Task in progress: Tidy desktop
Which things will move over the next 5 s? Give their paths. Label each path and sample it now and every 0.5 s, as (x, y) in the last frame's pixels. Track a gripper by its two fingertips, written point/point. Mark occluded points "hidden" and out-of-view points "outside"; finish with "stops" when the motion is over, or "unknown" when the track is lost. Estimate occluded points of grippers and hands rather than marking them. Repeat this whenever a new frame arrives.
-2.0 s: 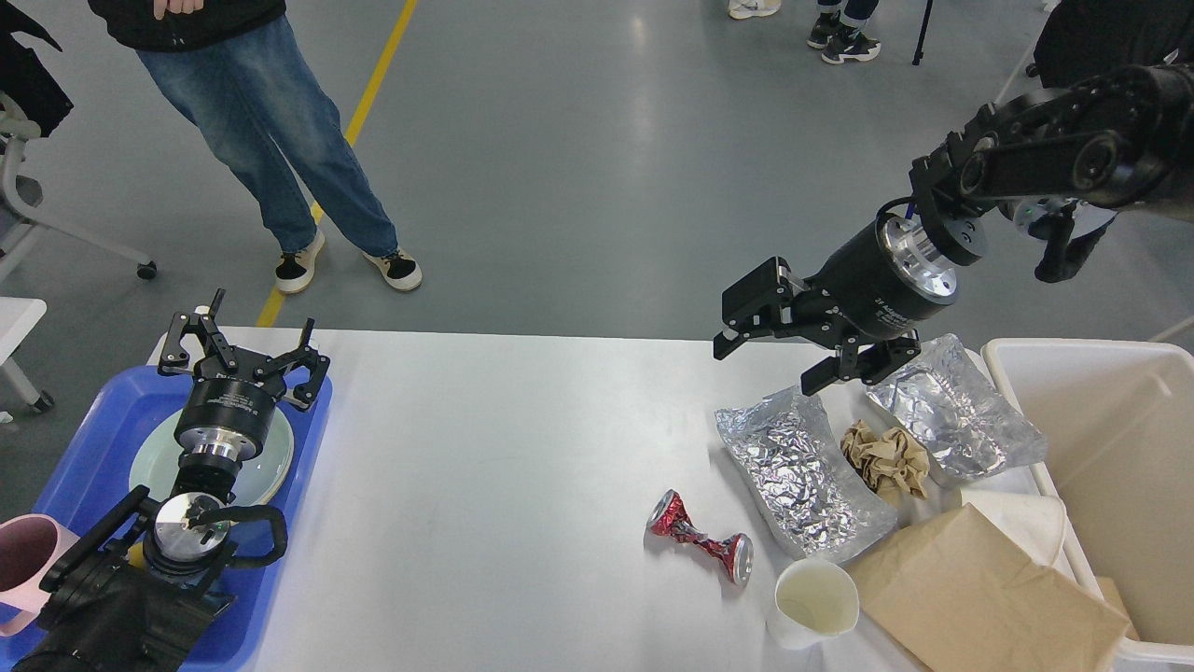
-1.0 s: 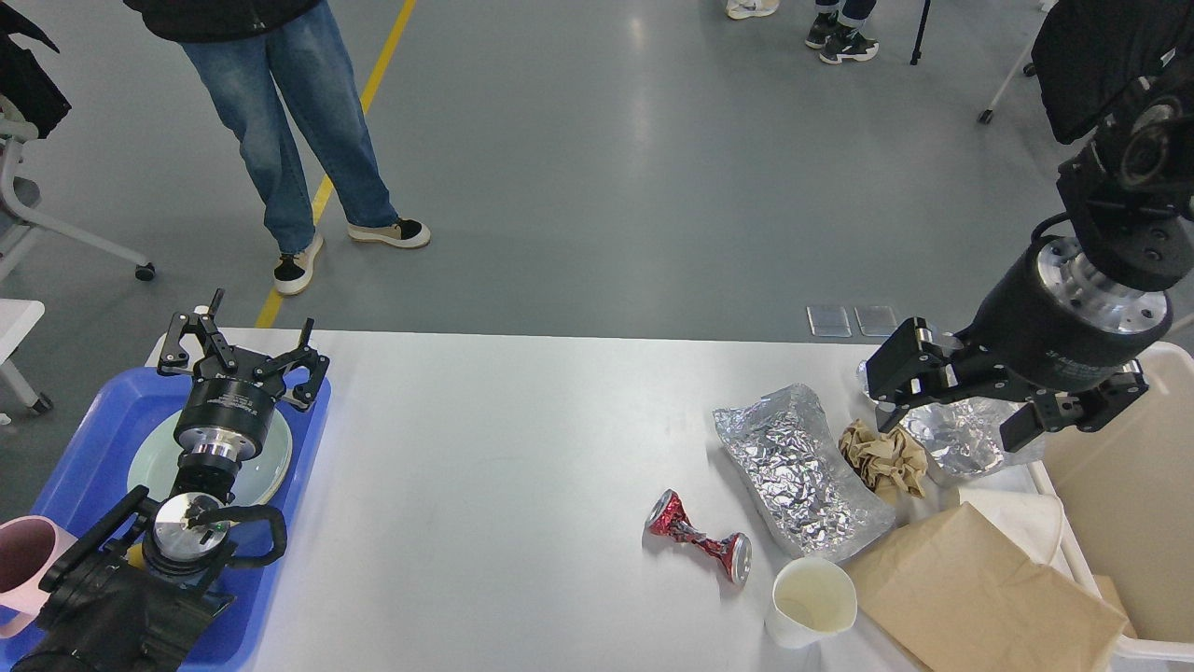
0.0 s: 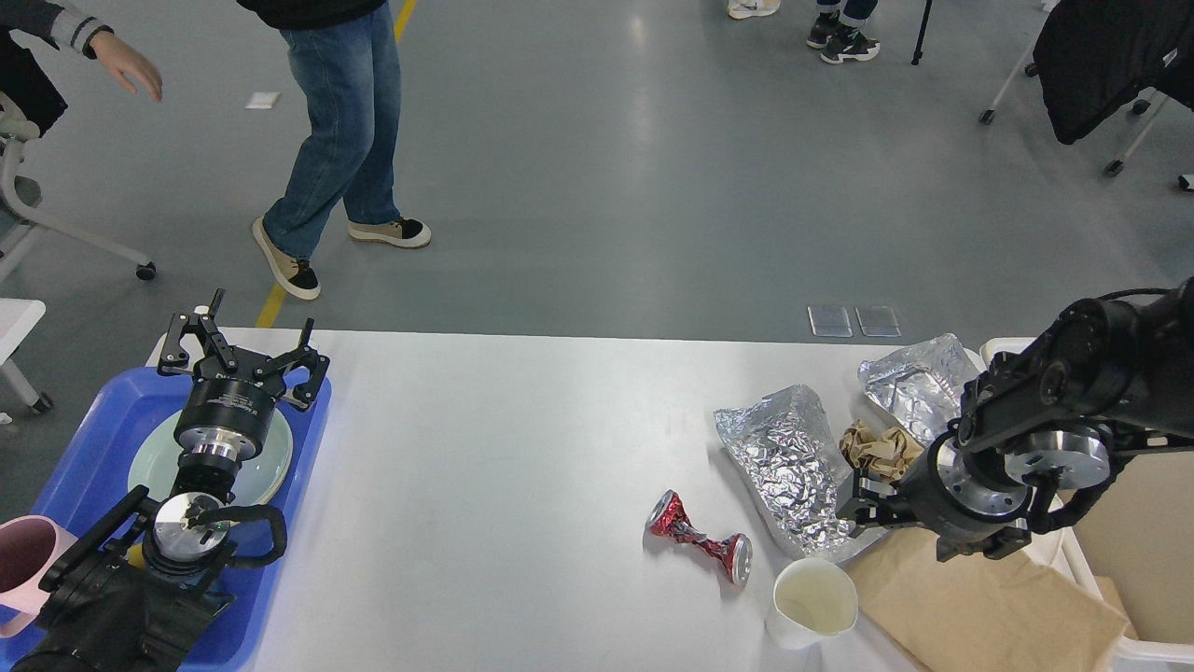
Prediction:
brown paper bag: (985, 601) (985, 601) (985, 601) (988, 603) (973, 617) (965, 617) (968, 606) (1010, 544) (1070, 412) (1142, 443) (1159, 456)
robot's right gripper: (845, 520)/(923, 542) (991, 521)/(1063, 545) (985, 536)/(1038, 529) (989, 583)/(1036, 566) (962, 604)/(966, 603) (979, 612)/(979, 612) (994, 609)/(994, 609) (1033, 510)/(1033, 510) (1082, 386)/(1082, 386) outside outside

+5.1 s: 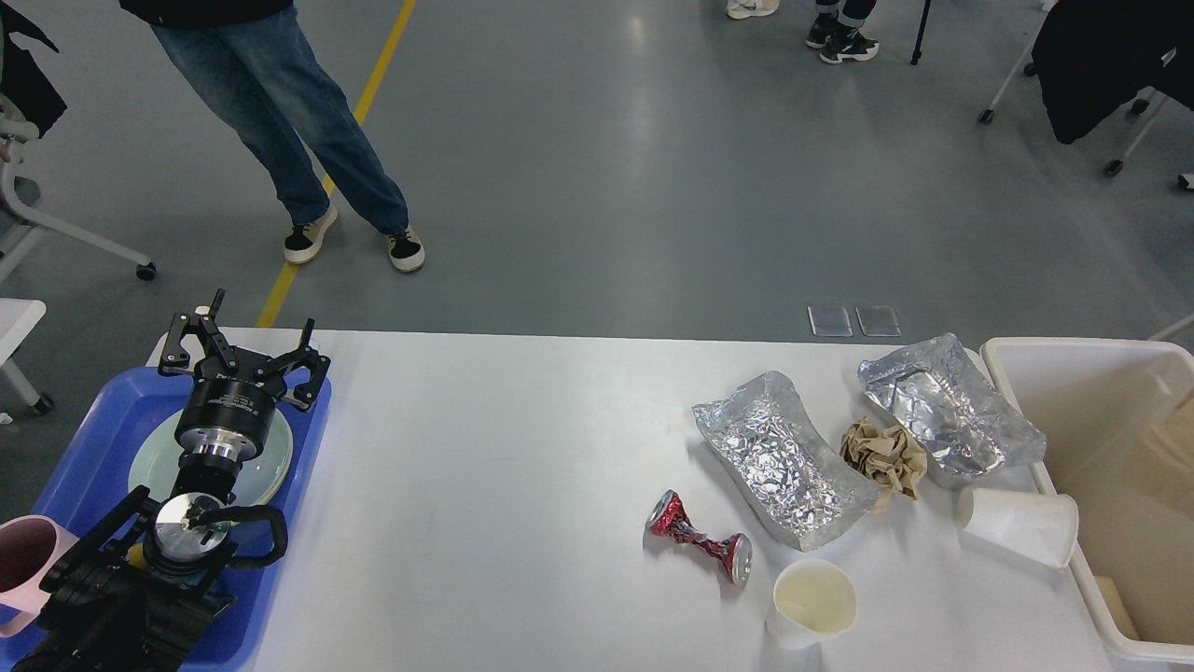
brown paper bag: (1160, 457) (1156, 514) (1142, 537) (1132, 573) stops
robot's right gripper: outside outside outside (1191, 453)/outside (1107, 376)/outside (972, 358)/(1076, 387) (882, 393)/(994, 416) (830, 426)/(934, 439) (812, 531)/(900, 541) (812, 582)/(896, 593) (808, 603)/(834, 607)

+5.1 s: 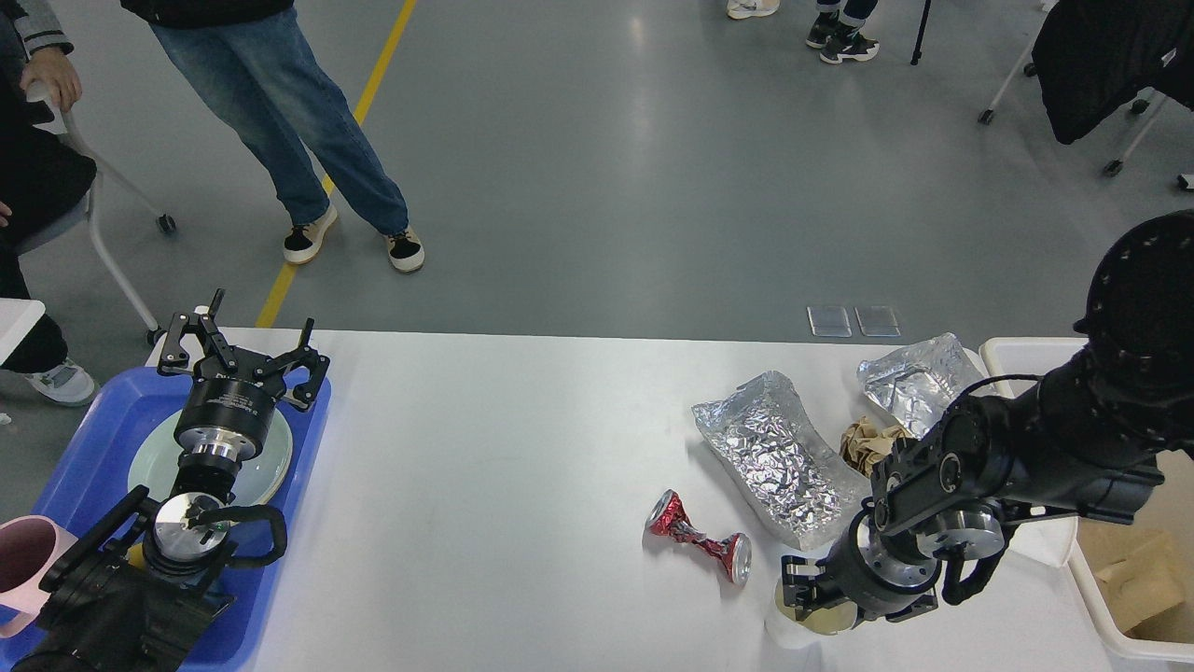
white paper cup: (813, 605) (794, 599) (813, 557) (906, 431) (1083, 377) (1181, 467) (1169, 547) (1154, 582) (1152, 600) (1158, 612) (1160, 612)
robot's right gripper: (811, 604)/(820, 606) (810, 602)/(810, 602) (822, 572)/(822, 572) (914, 437)/(914, 437) (1099, 387)/(1099, 387) outside outside (1183, 585)/(1183, 585) (1176, 543)/outside (1165, 493)/outside (1094, 429)/(1191, 468)

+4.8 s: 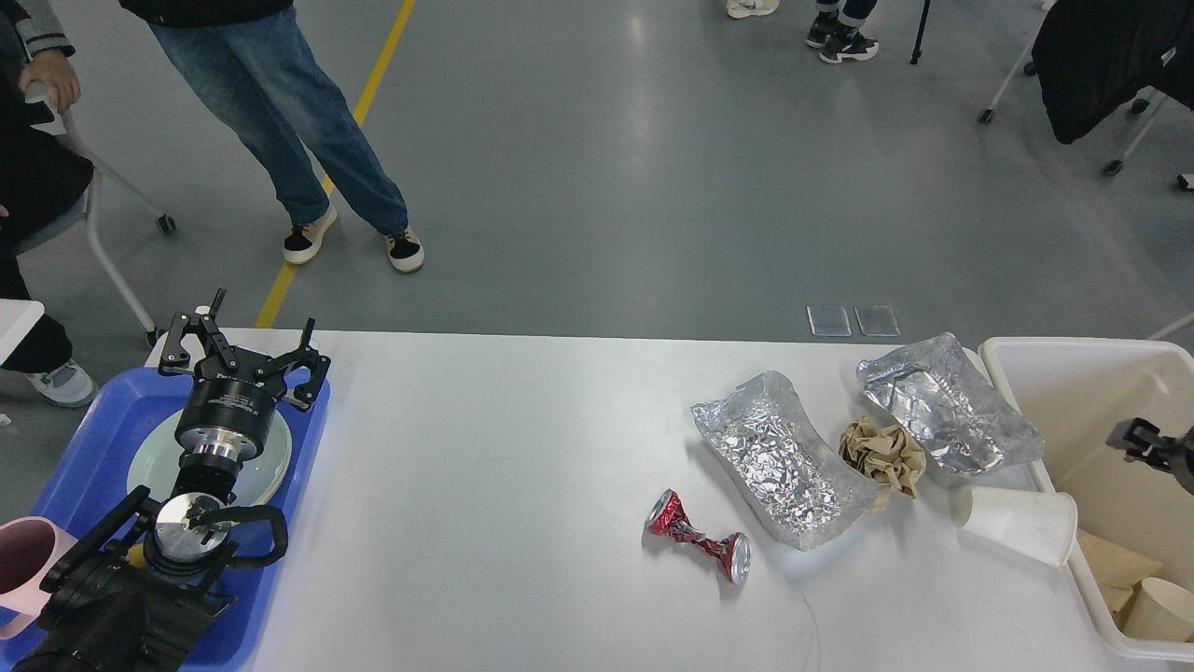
robot's right gripper: (1131, 444)/outside (1036, 399)/(1148, 421) (905, 383)/(1024, 392) (876, 396)/(996, 403) (915, 358)/(1023, 404) (966, 344)/(1031, 428) (1058, 401)/(1091, 487) (1063, 465)/(1075, 544) (1027, 479)/(1034, 555) (1017, 484)/(1022, 559) (1022, 490)/(1029, 565)

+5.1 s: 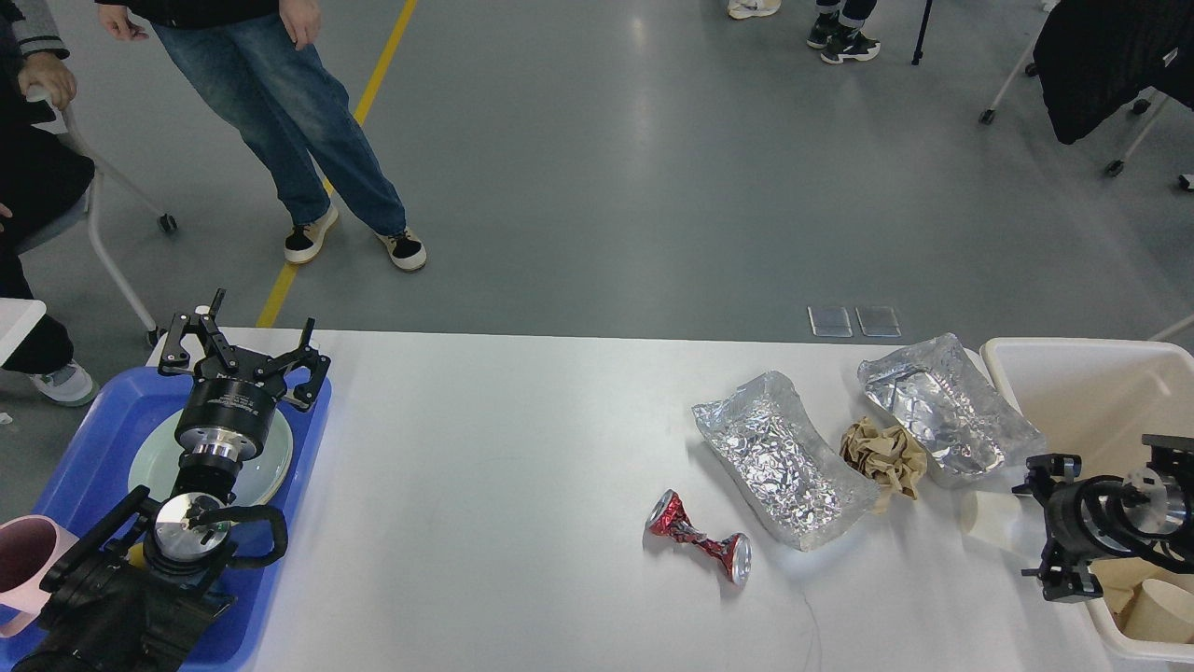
white paper cup: (1019, 526) (1022, 530) (1024, 541) (1025, 549) (1057, 536) (1099, 523) (1145, 522) (1182, 547) hidden hidden hidden
robot's right gripper: (1024, 491)/(1031, 566) (1023, 494)/(1029, 568) (1039, 527)/(1043, 562) (1030, 549)/(1030, 549) (1054, 511)/(1054, 511) (1076, 496)/(1076, 496) (1140, 483)/(1140, 483) outside outside (1171, 515)/outside (1158, 497)/outside

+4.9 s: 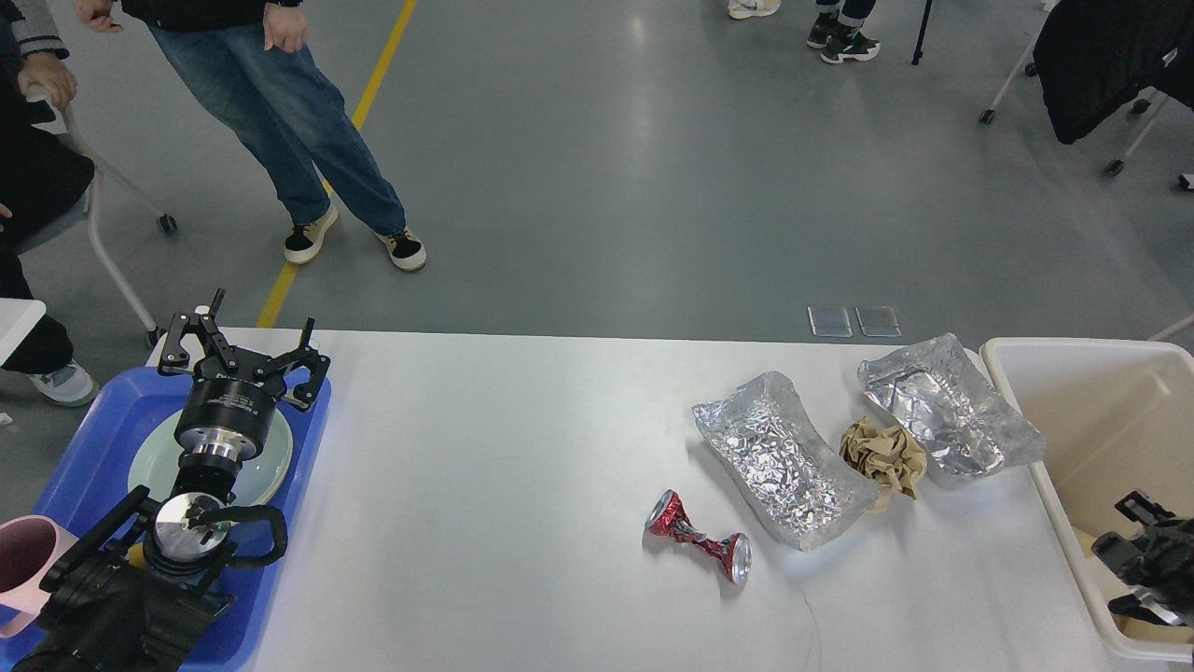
silver foil bag: (784, 459) (784, 459) (784, 459) (784, 459) (784, 459) (784, 459) (784, 459) (782, 461) (783, 466) (773, 447) (763, 427)
robot's right gripper: (1163, 506)/outside (1144, 491)/outside (1062, 424)/(1151, 466) (915, 367)/(1026, 375) (877, 403)/(998, 407) (858, 452)/(930, 478) (817, 488)/(866, 532) (830, 512)/(850, 533) (835, 524)/(835, 524) (828, 536)/(828, 536) (842, 468)/(842, 468)

